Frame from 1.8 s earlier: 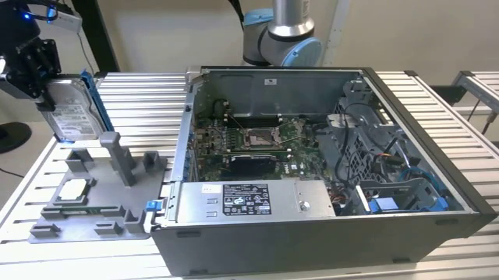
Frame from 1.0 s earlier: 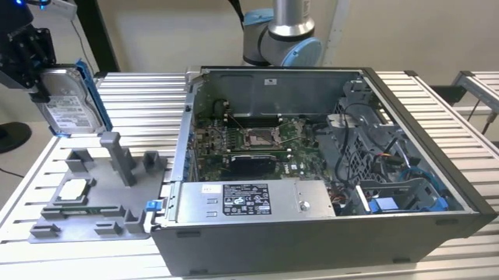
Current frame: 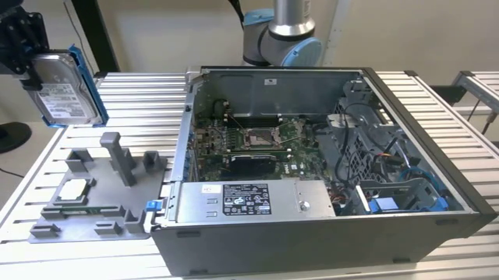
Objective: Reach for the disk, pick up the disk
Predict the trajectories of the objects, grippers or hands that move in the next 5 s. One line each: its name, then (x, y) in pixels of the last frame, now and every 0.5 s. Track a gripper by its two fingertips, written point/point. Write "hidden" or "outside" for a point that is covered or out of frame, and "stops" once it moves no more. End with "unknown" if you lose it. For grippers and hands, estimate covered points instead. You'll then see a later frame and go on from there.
hard disk in blue caddy: (66, 89) (62, 83) (58, 76) (54, 68) (50, 60) (46, 53) (41, 46) (37, 38) (33, 32) (30, 26) (30, 26)
black robot gripper: (33, 88)/(38, 82) (28, 81)/(34, 75) (24, 74)/(30, 69) (19, 66)/(26, 61) (14, 58)/(21, 53) (9, 51)/(16, 46) (5, 43)/(12, 38) (2, 36)/(8, 31) (0, 29)/(4, 25) (0, 23)/(1, 19) (0, 23)/(1, 19)

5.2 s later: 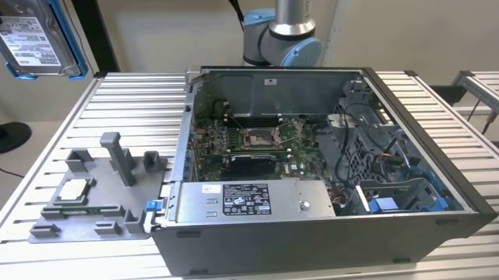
hard disk in blue caddy: (30, 26) (29, 25) (28, 23) (26, 20) (24, 17) (25, 17) (30, 17) (37, 17) (43, 17) stops
black robot gripper: (0, 23)/(1, 19) outside outside outside outside outside (0, 13)/(5, 9) (3, 13)/(9, 9) (8, 13)/(15, 9) stops

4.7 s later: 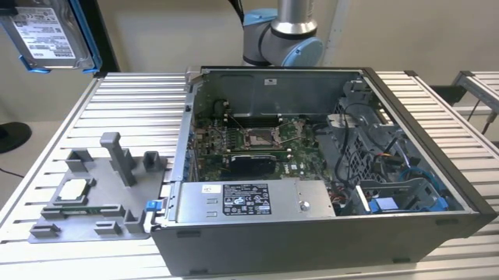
hard disk in blue caddy: (44, 17) (49, 17) (54, 17) (60, 17) (70, 17) (80, 18) (89, 18) (99, 18) (108, 18) (119, 18) (131, 18)
black robot gripper: (9, 13)/(16, 9) (14, 13)/(21, 9) (19, 13)/(26, 9) (26, 13)/(32, 9) (36, 14)/(43, 10) (47, 14)/(53, 10) (58, 14)/(64, 10) (69, 14)/(74, 10) (79, 14)/(85, 10) (90, 14)/(95, 10) (103, 14)/(108, 10)

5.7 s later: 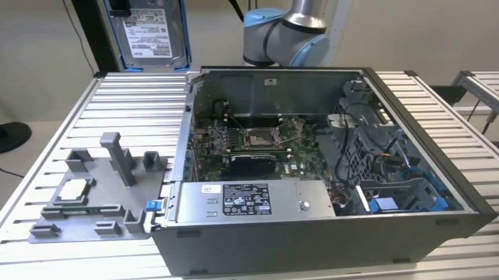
hard disk in blue caddy: (147, 19) (159, 19) (170, 19) (182, 19) (195, 19) (208, 19) (221, 19) (233, 19) (247, 19) (259, 19) (272, 19)
black robot gripper: (120, 15)/(125, 11) (133, 15)/(137, 11) (146, 15)/(149, 11) (158, 15)/(161, 11) (172, 15)/(174, 11) (185, 15)/(187, 11) (198, 15)/(200, 12) (212, 16)/(213, 12) (226, 16)/(226, 12) (240, 16)/(240, 12) (253, 16)/(253, 12)

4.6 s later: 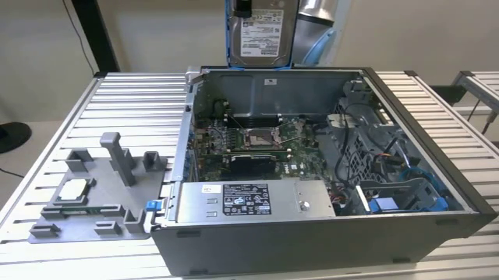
hard disk in blue caddy: (262, 19) (275, 19) (287, 19) (299, 19) (310, 19) (320, 19) (332, 19) (344, 19) (357, 20) (369, 20) (371, 20)
black robot gripper: (242, 16)/(242, 12) (256, 16)/(256, 12) (269, 16)/(268, 12) (281, 16)/(281, 12) (293, 16)/(292, 12) (305, 16)/(303, 12) (317, 16)/(315, 13) (331, 17)/(328, 13) (344, 17)/(341, 13) (356, 17)/(352, 13) (359, 17)/(355, 13)

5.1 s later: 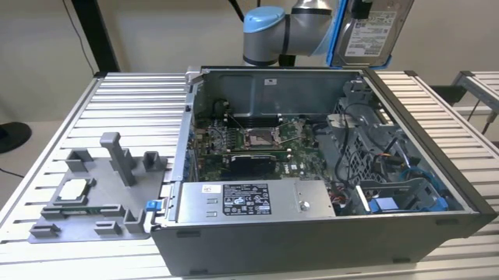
hard disk in blue caddy: (372, 20) (372, 20) (374, 21) (377, 24) (380, 27) (384, 29) (387, 32) (391, 35) (395, 39) (399, 41) (401, 43)
black robot gripper: (359, 17)/(356, 13) (360, 17)/(356, 13) (361, 18)/(357, 14) (364, 21)/(360, 17) (367, 23)/(363, 19) (370, 26)/(366, 22) (373, 29)/(369, 24) (376, 32)/(372, 28) (380, 36)/(375, 31) (382, 39)/(378, 34) (384, 40)/(379, 36)

